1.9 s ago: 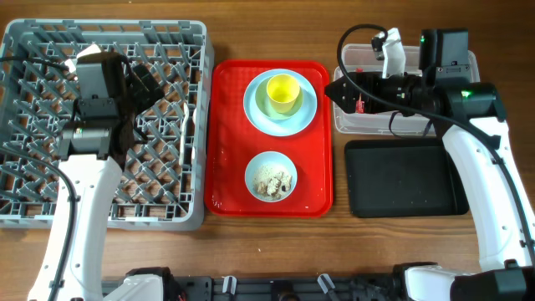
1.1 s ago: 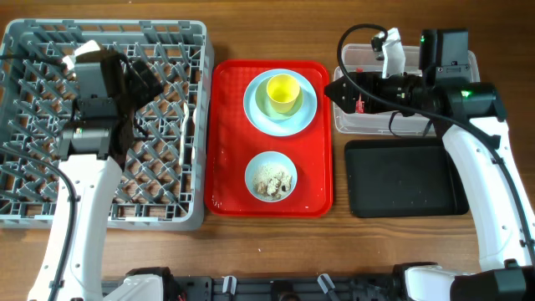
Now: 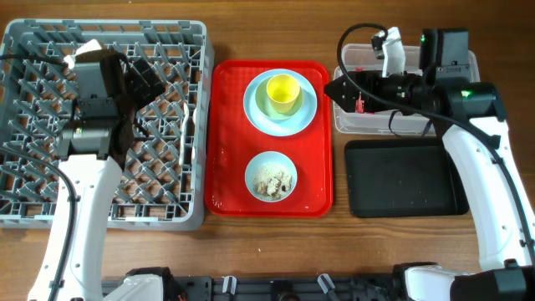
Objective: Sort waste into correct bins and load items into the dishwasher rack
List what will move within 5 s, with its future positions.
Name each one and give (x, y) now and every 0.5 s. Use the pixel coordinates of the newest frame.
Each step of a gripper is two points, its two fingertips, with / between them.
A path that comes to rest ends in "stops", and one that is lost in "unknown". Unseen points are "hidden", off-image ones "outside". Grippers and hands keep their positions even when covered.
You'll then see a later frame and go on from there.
small light blue bowl: (271, 176) (271, 176) (271, 176) (273, 174) (283, 164) (294, 156) (296, 156) (298, 156) (313, 156) (357, 162) (374, 160)
rice and food scraps: (273, 181) (273, 181) (273, 181) (275, 179) (284, 170) (295, 162) (297, 162) (298, 161) hidden (374, 171) (379, 167)
robot's right gripper: (326, 89)/(357, 86) (265, 143)/(291, 133) (252, 182)/(269, 170) (274, 167)/(275, 166) (310, 148)/(311, 148) (271, 161)/(285, 153) (268, 173)/(281, 166) (274, 168)/(274, 167) (288, 160)/(288, 160) (345, 159)/(345, 159) (360, 148)/(361, 148)

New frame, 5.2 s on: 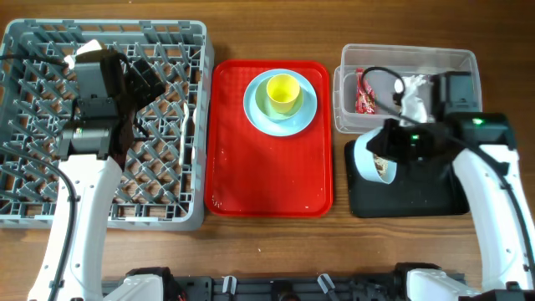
small light blue bowl: (374, 156) (389, 154) (396, 145) (398, 140) (398, 140) (395, 146) (347, 140) (295, 176) (292, 174) stops
rice and food scraps: (381, 164) (401, 168) (403, 176) stops
robot's right gripper: (369, 146)/(369, 146) (396, 145)/(396, 145) (406, 145)/(406, 145) (411, 137)/(411, 137) (408, 142)/(407, 142) (406, 141)/(406, 141) (346, 140)/(346, 140) (277, 185)/(278, 184) (261, 182)/(283, 165) (327, 132)/(372, 125) (355, 124)/(401, 125)

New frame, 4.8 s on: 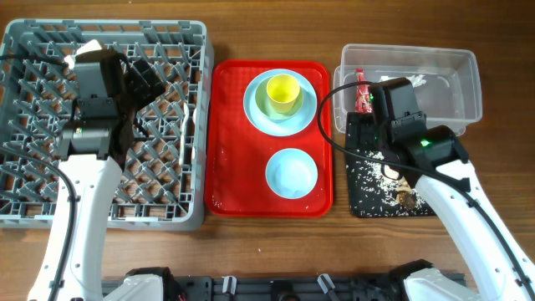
yellow cup: (283, 93) (283, 93) (283, 93) (283, 93) (284, 94) (286, 94) (280, 95) (257, 101) (186, 127) (182, 152) (184, 165)
robot's left gripper: (107, 95)/(146, 70) (107, 95)/(146, 70) (138, 84)/(172, 65) (260, 32)/(267, 31) (304, 82)/(311, 82) (298, 86)/(303, 86) (294, 94)/(297, 94) (273, 85)/(273, 85) (184, 119)/(184, 118) (163, 164)/(163, 164) (172, 159)/(172, 159)

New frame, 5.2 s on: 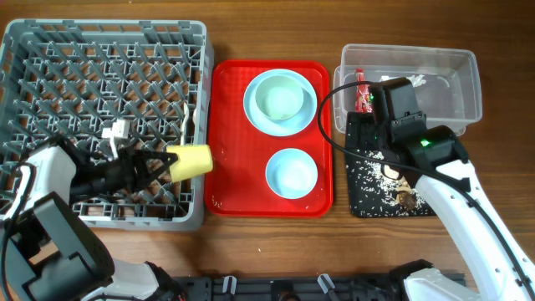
small light blue bowl: (292, 173) (293, 173) (301, 171) (301, 171) (301, 171) (301, 171) (301, 171) (301, 171) (301, 171) (282, 173) (271, 171)
yellow cup: (190, 162) (183, 152) (182, 164) (177, 172) (177, 173) (177, 174) (176, 178) hidden hidden (176, 181) (176, 181)
robot's left gripper: (176, 157)/(176, 157) (169, 154)/(169, 152) (163, 181)/(167, 169) (125, 154)/(142, 142) (230, 126)/(237, 125) (180, 154)/(180, 154) (173, 178)/(173, 178) (179, 150)/(197, 143) (270, 157)/(289, 158) (269, 172)/(280, 173) (231, 152)/(246, 153)

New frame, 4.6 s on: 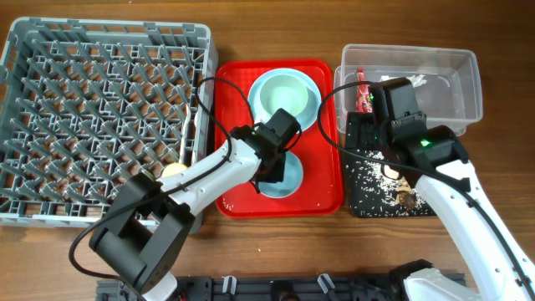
small light blue bowl: (278, 173) (269, 170) (261, 168) (254, 166) (231, 147) (208, 128) (186, 117) (171, 137) stops
robot's left gripper: (257, 170)/(268, 172) (230, 142)/(249, 142) (253, 146)/(273, 147) (272, 167)/(288, 169) (276, 170)/(276, 170) (198, 99)/(198, 99) (184, 102)/(184, 102) (146, 137)/(155, 112) (163, 77)/(191, 72) (292, 83)/(305, 87) (306, 93)/(315, 96)

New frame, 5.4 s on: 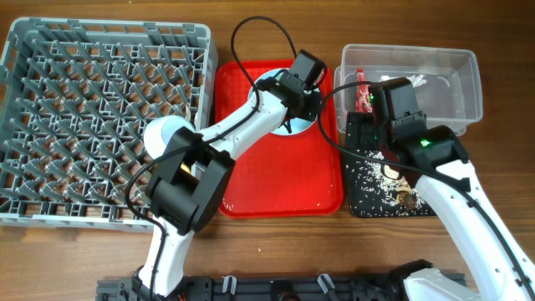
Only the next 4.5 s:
pale green bowl: (285, 94) (219, 51) (194, 64) (187, 79) (180, 90) (178, 89) (175, 90) stops
robot's left gripper: (306, 102)/(306, 103) (229, 46)/(229, 46) (186, 49)/(186, 49) (182, 59)/(182, 58) (164, 87)/(181, 68) (131, 33)/(141, 27) (196, 76)/(196, 76) (179, 81)/(179, 81) (214, 44)/(256, 44) (252, 89)/(275, 89)

